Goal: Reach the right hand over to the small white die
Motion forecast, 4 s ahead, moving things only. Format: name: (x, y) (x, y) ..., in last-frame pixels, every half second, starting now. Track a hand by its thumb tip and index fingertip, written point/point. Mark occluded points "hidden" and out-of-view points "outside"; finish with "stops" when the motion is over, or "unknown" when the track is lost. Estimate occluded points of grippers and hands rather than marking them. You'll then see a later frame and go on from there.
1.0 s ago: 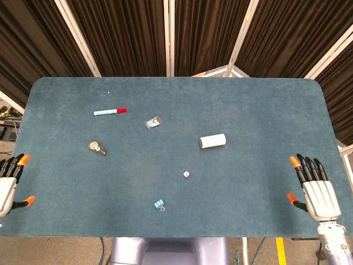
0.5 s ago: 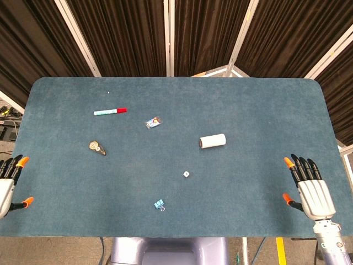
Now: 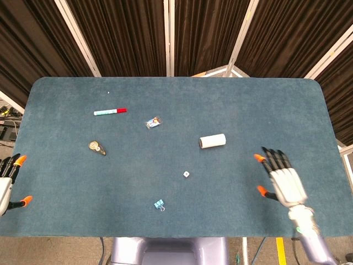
small white die: (186, 174) (186, 174) (186, 174) (186, 174) (186, 175) (185, 174) (207, 159) (234, 152) (261, 147)
left hand: (31, 197)/(25, 156) (34, 195)/(29, 155) (30, 194)/(24, 154) (29, 193)/(23, 154) (27, 192)/(21, 153) (26, 192)/(19, 152) (29, 192)/(23, 152) (33, 192)/(28, 152) (38, 192)/(34, 152)
right hand: (258, 187)/(255, 155) (205, 178)/(200, 161) (192, 180)/(188, 166) (189, 180)/(186, 170) (187, 180)/(185, 171) (185, 177)/(184, 171) (211, 160)/(209, 149) (247, 171)/(247, 149) (282, 191)/(287, 156)

